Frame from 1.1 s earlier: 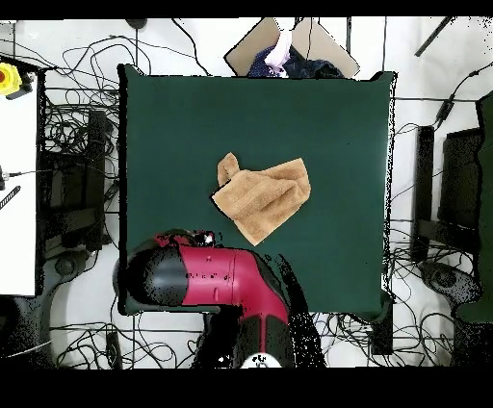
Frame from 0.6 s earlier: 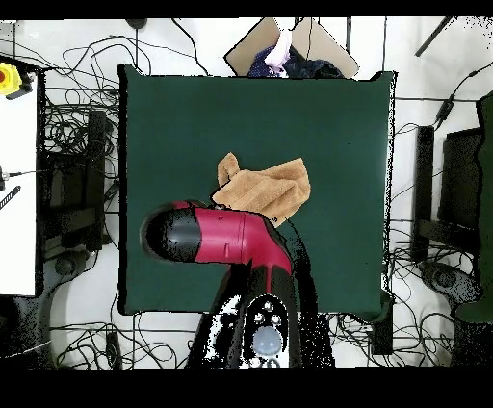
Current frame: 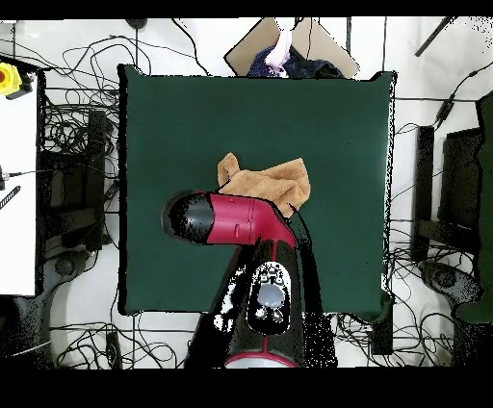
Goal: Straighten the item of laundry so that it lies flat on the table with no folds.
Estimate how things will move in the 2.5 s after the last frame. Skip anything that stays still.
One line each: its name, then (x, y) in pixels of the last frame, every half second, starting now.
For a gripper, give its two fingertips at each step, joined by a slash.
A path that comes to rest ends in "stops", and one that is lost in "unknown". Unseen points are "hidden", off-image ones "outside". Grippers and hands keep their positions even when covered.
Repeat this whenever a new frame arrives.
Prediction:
gripper: (213, 211)/(228, 210) (215, 216)/(229, 215) (202, 209)/(215, 208) (187, 203)/(200, 203) (186, 196)/(199, 195) (176, 187)/(190, 186)

